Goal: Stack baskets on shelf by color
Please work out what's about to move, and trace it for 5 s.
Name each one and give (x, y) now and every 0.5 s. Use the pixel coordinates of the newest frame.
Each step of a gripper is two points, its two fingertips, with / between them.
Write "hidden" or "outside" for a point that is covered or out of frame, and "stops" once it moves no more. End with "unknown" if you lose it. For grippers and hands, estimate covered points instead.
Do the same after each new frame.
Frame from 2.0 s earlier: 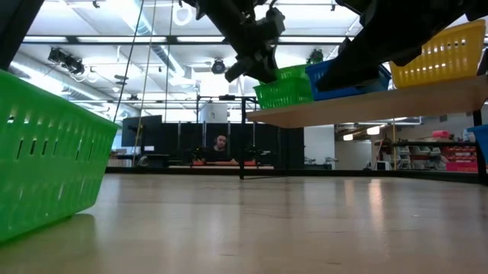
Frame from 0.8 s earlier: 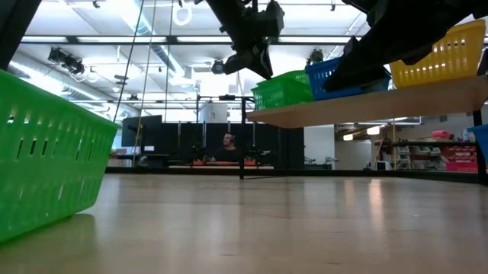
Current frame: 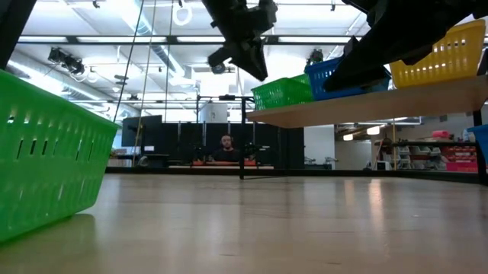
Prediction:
robot's left gripper: (265, 77)/(262, 80) (269, 72)/(262, 81) (270, 81)/(262, 90) (274, 93)/(267, 103) (275, 92)/(270, 98) (272, 94)/(271, 95) (269, 88)/(265, 95) (268, 89)/(264, 95) (265, 89)/(261, 96) (264, 74)/(260, 80) (258, 69)/(254, 75)

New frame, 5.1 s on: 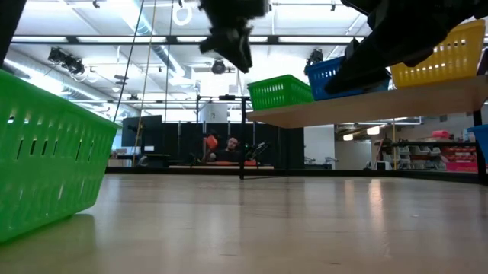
green plastic basket: (42, 156) (42, 156) (42, 156) (42, 156) (42, 156) (42, 156) (42, 156) (63, 158) stops
yellow plastic basket: hidden hidden hidden hidden hidden hidden hidden (53, 122) (137, 108) (233, 120) (282, 97)
robot's left gripper: (250, 66)/(246, 71) (211, 46)/(207, 43) outside outside outside outside outside outside (96, 104)/(94, 104) (187, 114)/(186, 115) (239, 96)/(237, 97)
robot's right gripper: (338, 79)/(325, 93) (347, 51)/(330, 76) (339, 27)/(321, 57) outside/(336, 34) outside outside outside outside (308, 10)/(303, 38) (297, 55)/(299, 70) (308, 88)/(311, 98)

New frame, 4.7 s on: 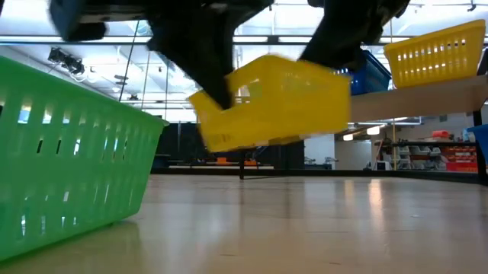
yellow plastic basket: (273, 104) (288, 91) (316, 60) (303, 14) (327, 1) (356, 0) (383, 0) (392, 0) (393, 0) (399, 0) (410, 0)
robot's left gripper: (228, 103)/(226, 104) (242, 88)/(241, 89) (255, 32)/(246, 38) outside outside outside outside outside outside (269, 10)/(269, 9) (230, 12)/(230, 11)
robot's right gripper: (298, 67)/(301, 80) (314, 92)/(317, 102) (319, 97)/(319, 97) (301, 44)/(301, 45) (323, 2)/(323, 3) outside outside outside outside outside outside

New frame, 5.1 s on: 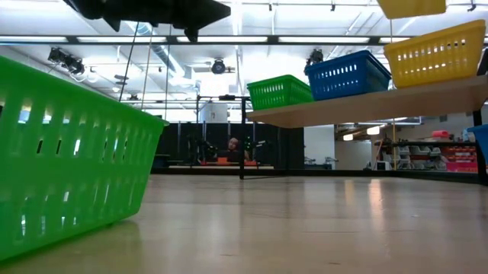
yellow plastic basket: (412, 0) (422, 7) (431, 14) (441, 30) (438, 51) stops
robot's right gripper: outside (434, 21)/(434, 22) (438, 22)/(438, 22) (437, 20)/(438, 24) (437, 18)/(438, 27) (451, 39)/(452, 46) (439, 8)/(439, 17) (432, 31)/(433, 36) (437, 34)/(438, 40) (433, 26)/(434, 37) (435, 30)/(437, 40)

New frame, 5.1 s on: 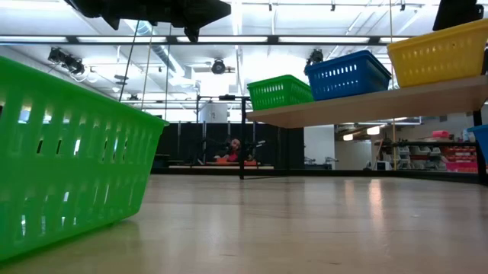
yellow plastic basket: (441, 52) (440, 50) (438, 50) (438, 50) (437, 32) (439, 50) (436, 40) (433, 29) (438, 43) (440, 46) (439, 49)
robot's right gripper: (437, 29)/(439, 39) (435, 35)/(435, 36) (433, 37)/(434, 39) (437, 44)/(438, 50) (441, 45)/(441, 46) (439, 43)/(441, 47) (453, 61)/(453, 62) (447, 46)/(447, 46) (448, 59)/(448, 63) (445, 67)/(446, 70) (446, 69)/(447, 71)

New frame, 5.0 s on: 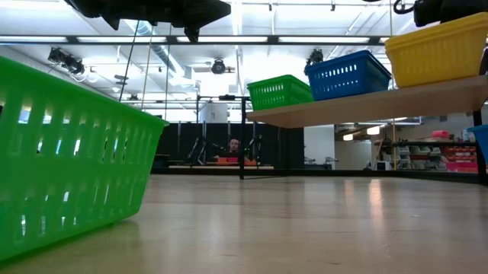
blue plastic basket: (486, 164) (486, 164) (486, 164) (486, 164) (486, 164) (486, 164) (486, 164) (486, 167) (450, 154) (323, 57) (310, 26)
robot's left gripper: (230, 11)/(229, 9) (229, 14)/(229, 12) (229, 19)/(228, 15) (227, 20)/(223, 10) (212, 37)/(206, 20) (192, 50)/(185, 30) (188, 46)/(180, 25) (188, 46)/(180, 25) (188, 47)/(180, 26) (191, 33)/(184, 11) (190, 7)/outside
robot's right gripper: (446, 69)/(447, 71) (417, 28)/(418, 36) outside outside outside outside outside outside outside (341, 61)/(340, 61) outside

